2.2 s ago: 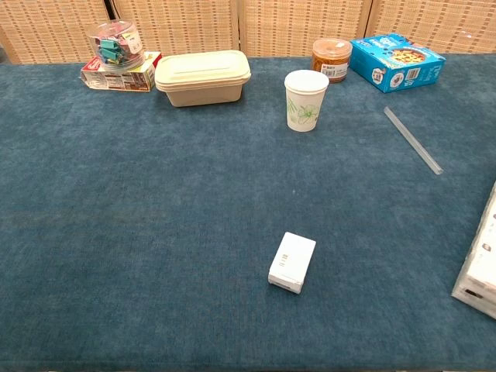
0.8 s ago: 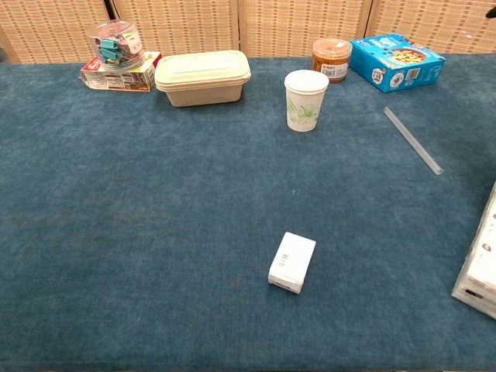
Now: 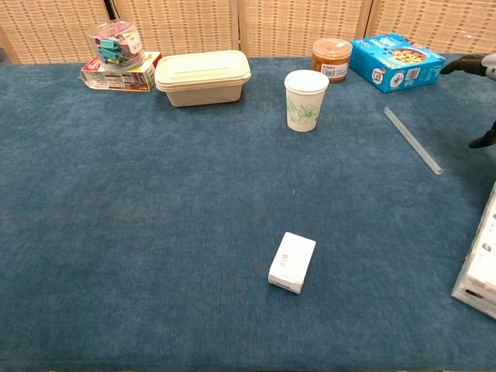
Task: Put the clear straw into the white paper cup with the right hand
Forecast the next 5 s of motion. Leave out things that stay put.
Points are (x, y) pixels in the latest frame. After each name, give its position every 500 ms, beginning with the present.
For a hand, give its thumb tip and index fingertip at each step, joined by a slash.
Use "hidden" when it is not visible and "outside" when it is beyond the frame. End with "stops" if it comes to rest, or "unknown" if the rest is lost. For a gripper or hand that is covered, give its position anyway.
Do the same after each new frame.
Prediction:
clear plastic straw: (413, 140) (413, 140) (411, 140) (401, 140) (390, 140) stops
five-fingered robot hand: (469, 146)/(440, 73) (468, 157)/(437, 87) (445, 164)/(415, 93) (418, 154)/(394, 80) (418, 143)/(395, 66) (406, 164)/(381, 87) (392, 169)/(367, 94) (395, 165)/(367, 96) (397, 170)/(367, 132) (397, 156)/(377, 133) (395, 157)/(379, 140)

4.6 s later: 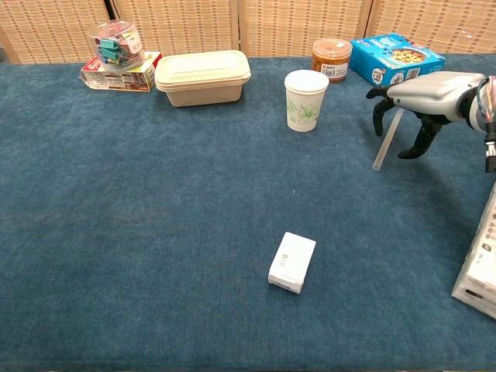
clear plastic straw: (388, 139) (388, 139) (389, 140) (393, 141) (400, 143) (403, 136) (391, 110) (360, 49) (338, 9) (313, 5) (301, 12)
five-fingered robot hand: (398, 157)/(379, 135) (394, 157)/(379, 142) (391, 158)/(381, 147) (390, 158)/(385, 150) (390, 156)/(389, 150) (389, 146)/(387, 139) (378, 118)/(375, 110) (345, 49)/(345, 41) outside outside outside

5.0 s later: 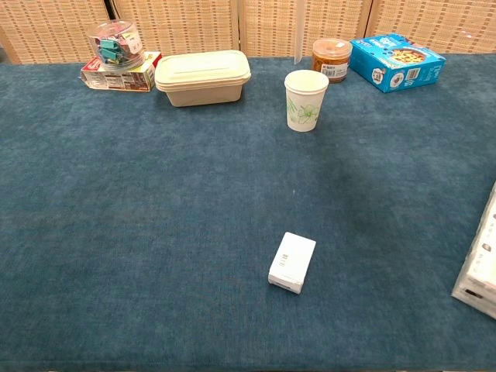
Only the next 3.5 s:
clear plastic straw: (301, 12) (306, 28) (309, 48) (303, 64) (288, 77) stops
five-fingered robot hand: outside (302, 0)/(308, 0) (303, 9)/(309, 6) (299, 27)/(304, 16) (293, 33)/(301, 6) (340, 2)/(347, 0) outside outside

